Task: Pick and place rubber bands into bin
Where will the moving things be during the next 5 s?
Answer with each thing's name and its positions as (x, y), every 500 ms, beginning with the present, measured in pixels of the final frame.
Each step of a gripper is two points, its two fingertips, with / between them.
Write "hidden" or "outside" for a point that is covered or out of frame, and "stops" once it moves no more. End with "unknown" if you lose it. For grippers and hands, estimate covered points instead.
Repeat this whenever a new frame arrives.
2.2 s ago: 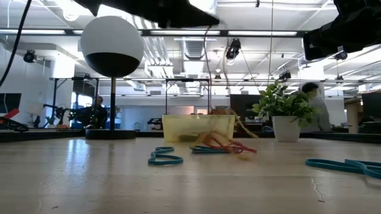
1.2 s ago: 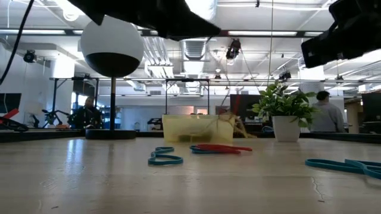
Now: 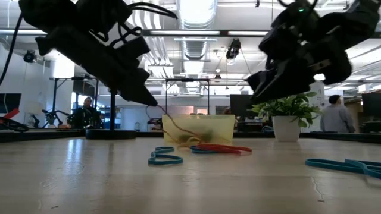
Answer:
yellow rubber band: (188, 143) (187, 143) (187, 143) (188, 142) (191, 141) (229, 126) (275, 107) (272, 112) (276, 128) (283, 147) (283, 147)
red rubber band: (173, 126) (170, 127) (168, 129) (167, 129) (169, 129) (228, 129) (301, 131) (294, 141) (297, 146) stops
robot's left gripper: (156, 103)/(156, 103) (151, 108)/(151, 108) (146, 113)/(146, 113) (148, 111)/(148, 111) (148, 110)/(148, 110) (148, 110)/(148, 110) (147, 112)/(147, 112) (149, 109)/(149, 109) stops
robot's right gripper: (258, 100)/(252, 102) (212, 119)/(208, 119) (208, 140)/(205, 139) (205, 147)/(202, 146) (204, 147)/(203, 147) (221, 111)/(221, 111) (285, 100)/(285, 100) (285, 98)/(284, 98) (285, 99)/(277, 100) (276, 133)/(269, 131) (265, 143)/(260, 141)

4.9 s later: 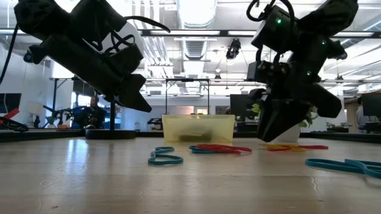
yellow rubber band: (283, 147) (283, 147) (276, 139) (259, 105) (248, 65) (217, 80) (199, 105) (198, 119) (197, 133) stops
robot's left gripper: (150, 109)/(150, 109) (149, 110)/(149, 110) (149, 110)/(149, 110) (149, 110)/(149, 110) (149, 110)/(149, 110) (150, 109)/(150, 109) (150, 110)/(150, 110) (155, 118)/(155, 118) (168, 114)/(168, 114) (181, 128)/(178, 130) (205, 124)/(204, 125)
robot's right gripper: (264, 141)/(260, 139) (264, 149)/(261, 147) (257, 134)/(257, 134) (250, 81)/(250, 81) (241, 30)/(241, 30) (212, 53)/(212, 53) (197, 87)/(197, 87) (205, 85)/(203, 86) (251, 57)/(241, 64) (298, 34)/(284, 43) (312, 50)/(298, 57)

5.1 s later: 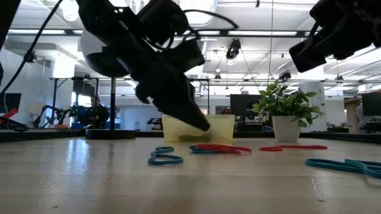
red rubber band: (224, 149) (223, 148) (222, 148) (219, 141) (212, 129) (205, 128) (202, 129) (203, 131) (203, 139) (200, 149) (200, 149)
teal rubber band: (211, 150) (211, 150) (211, 149) (214, 144) (213, 133) (213, 131) (213, 132) (211, 133) (208, 139) (207, 147) (207, 147)
robot's left gripper: (208, 126)/(207, 127) (210, 142)/(209, 143) (203, 148)/(203, 148) (212, 130)/(212, 130) (215, 98)/(215, 97) (211, 103)/(211, 103) (211, 103)/(211, 103) (206, 110)/(206, 110) (203, 115)/(203, 114) (198, 121)/(197, 120) (195, 125)/(194, 124)
robot's right gripper: (314, 52)/(299, 59) (316, 48)/(301, 55) (314, 48)/(302, 55) (314, 50)/(303, 55) (315, 52)/(304, 57) (315, 52)/(305, 57) (314, 52)/(305, 57) (317, 74)/(309, 78) (297, 94)/(286, 98) (293, 140)/(282, 140) (287, 154)/(276, 152)

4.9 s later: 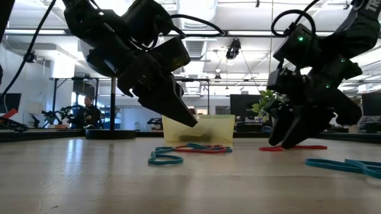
red rubber band: (293, 147) (293, 147) (293, 147) (293, 147) (295, 137) (298, 123) (280, 114) (250, 108) (219, 102) (198, 117) (197, 133)
robot's right gripper: (283, 149)/(272, 147) (289, 160)/(282, 159) (292, 162)/(287, 160) (293, 162)/(288, 161) (294, 163)/(294, 163) (296, 128)/(296, 128) (266, 76)/(266, 76) (240, 58)/(240, 58) (218, 82)/(218, 82) (196, 97)/(196, 97) (199, 101)/(199, 101)

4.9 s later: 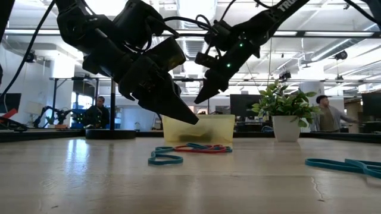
teal rubber band: (165, 156) (165, 156) (165, 156) (165, 156) (165, 156) (165, 156) (164, 156) (161, 154) (162, 152) (166, 138) (181, 105)
robot's left gripper: (197, 122)/(196, 122) (191, 127)/(189, 126) (159, 128)/(153, 127) (173, 113)/(171, 113) (170, 137)/(168, 138) (163, 149)/(161, 150) (155, 152)/(153, 151) (148, 153)/(144, 152) (153, 152)/(153, 152) (172, 113)/(172, 113) (184, 60)/(184, 60)
robot's right gripper: (195, 102)/(195, 102) (227, 83)/(224, 84) (276, 57)/(269, 61) (307, 75)/(299, 79) (306, 50)/(296, 56) (305, 28)/(294, 35) (300, 35)/(289, 42) (300, 37)/(290, 43) (302, 41)/(292, 47) stops

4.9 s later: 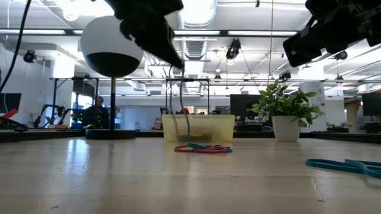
teal rubber band: (179, 106) (186, 102) (193, 98) (193, 110) (194, 121) (194, 133) stops
robot's left gripper: (181, 69)/(181, 69) (193, 53)/(193, 53) (193, 69)/(193, 69) (197, 103)/(197, 103) (194, 104)/(196, 104) (187, 101)/(186, 99) (187, 116)/(182, 115) (182, 141)/(179, 142) (187, 149)/(183, 150) (187, 155)/(185, 155) (183, 141)/(183, 141)

